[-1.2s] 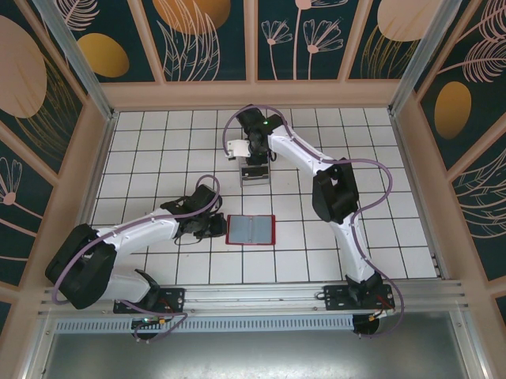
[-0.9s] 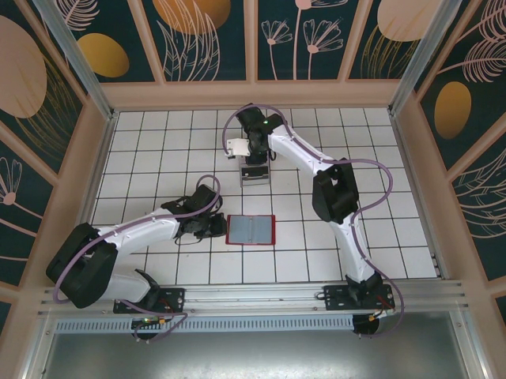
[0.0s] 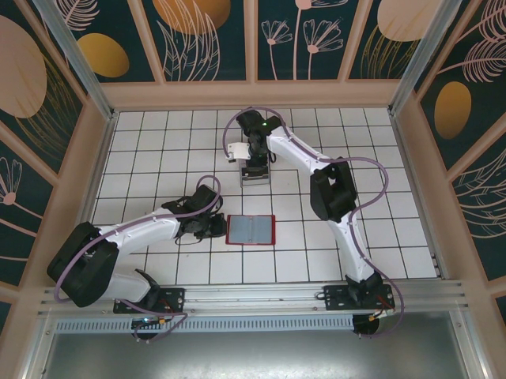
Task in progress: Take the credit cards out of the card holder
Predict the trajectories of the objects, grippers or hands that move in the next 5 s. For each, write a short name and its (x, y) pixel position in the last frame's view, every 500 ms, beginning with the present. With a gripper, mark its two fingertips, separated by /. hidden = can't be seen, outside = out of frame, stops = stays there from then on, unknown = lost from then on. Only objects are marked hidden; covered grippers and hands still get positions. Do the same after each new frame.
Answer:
robot's left gripper: (225, 227)/(228, 227) (225, 227)/(228, 227) (225, 227)/(228, 227) (231, 228)/(234, 228) (236, 233)/(238, 233) (234, 230)/(236, 229) (224, 217)/(227, 217) (211, 212)/(213, 212) (210, 214)/(213, 213) (199, 210)/(212, 208) (171, 194)/(199, 188)
robot's right gripper: (251, 163)/(250, 154) (250, 157)/(250, 148) (250, 153)/(250, 144) (250, 157)/(252, 148) (254, 176)/(259, 169) (256, 183)/(259, 181) (246, 203)/(250, 203) (224, 221)/(229, 221) (229, 224)/(236, 224) (231, 211)/(246, 210) (283, 188)/(310, 187)

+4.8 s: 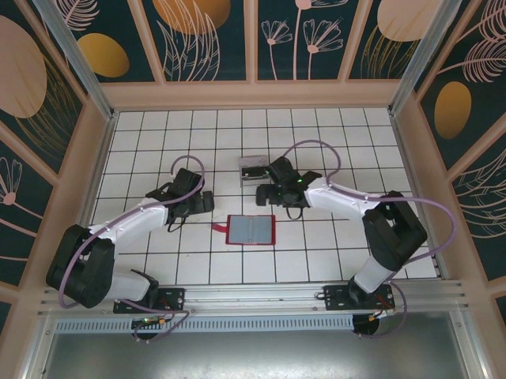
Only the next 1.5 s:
robot's left gripper: (182, 201)/(209, 196) (146, 185)/(174, 177) (130, 183)/(158, 174) (134, 173)/(161, 168)
robot's right gripper: (261, 195)/(287, 195) (314, 185)/(341, 181) (339, 180)/(368, 182) (336, 173)/(363, 173)

